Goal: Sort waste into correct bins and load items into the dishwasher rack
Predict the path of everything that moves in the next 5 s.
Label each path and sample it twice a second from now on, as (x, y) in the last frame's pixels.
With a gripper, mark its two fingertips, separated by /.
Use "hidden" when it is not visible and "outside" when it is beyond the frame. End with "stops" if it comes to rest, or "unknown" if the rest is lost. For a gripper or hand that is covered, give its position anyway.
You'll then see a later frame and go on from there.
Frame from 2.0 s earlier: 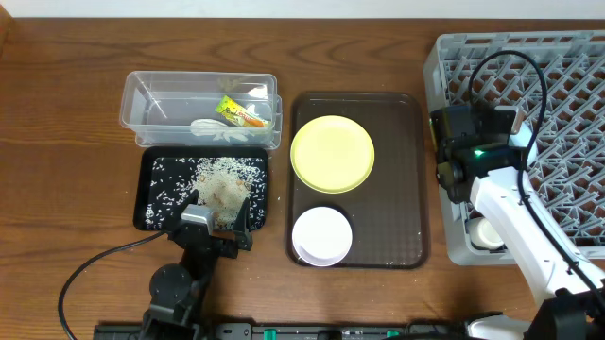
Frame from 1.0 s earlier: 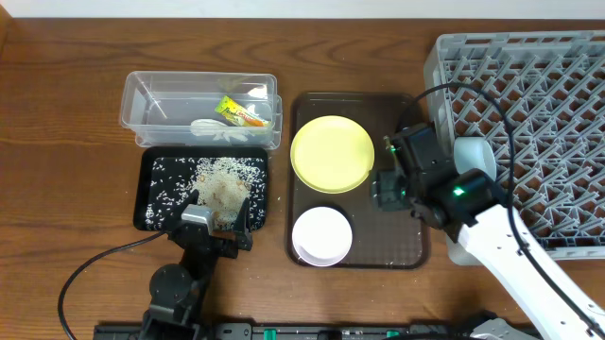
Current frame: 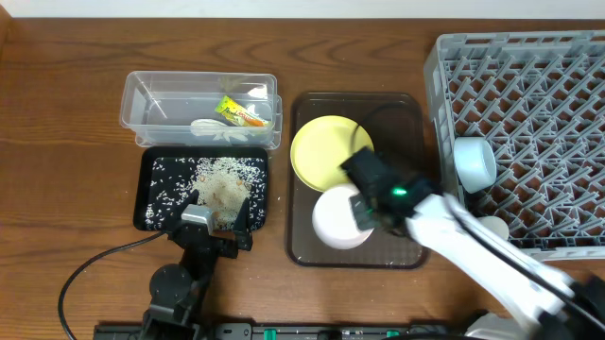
pale pink bowl: (343, 217) (488, 98) (501, 92) (510, 80) (506, 77) (477, 92) (464, 99) stops
robot's right gripper: (371, 210)/(371, 210) (526, 117)/(526, 117) (532, 98)/(532, 98) (527, 92)/(527, 92) (524, 91)/(524, 91) (486, 104)/(488, 104) (422, 131)/(451, 122) (421, 99)/(450, 99) (458, 69)/(465, 69) (449, 92)/(457, 92) (428, 104)/(442, 103)

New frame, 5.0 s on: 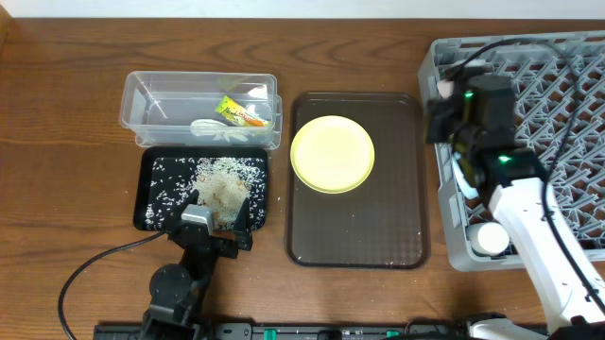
yellow plate: (332, 154) (332, 154) (332, 161) (443, 106) (549, 94) (542, 100) (524, 108) stops
robot's right gripper: (428, 104)/(442, 103) (357, 157)/(390, 152) (371, 172)/(371, 172) (461, 107)/(461, 107) outside (578, 110)/(578, 110) (542, 114)/(585, 117) (428, 147)/(485, 140) (388, 197)/(430, 171) (406, 207)/(455, 174) (400, 222)/(446, 195)

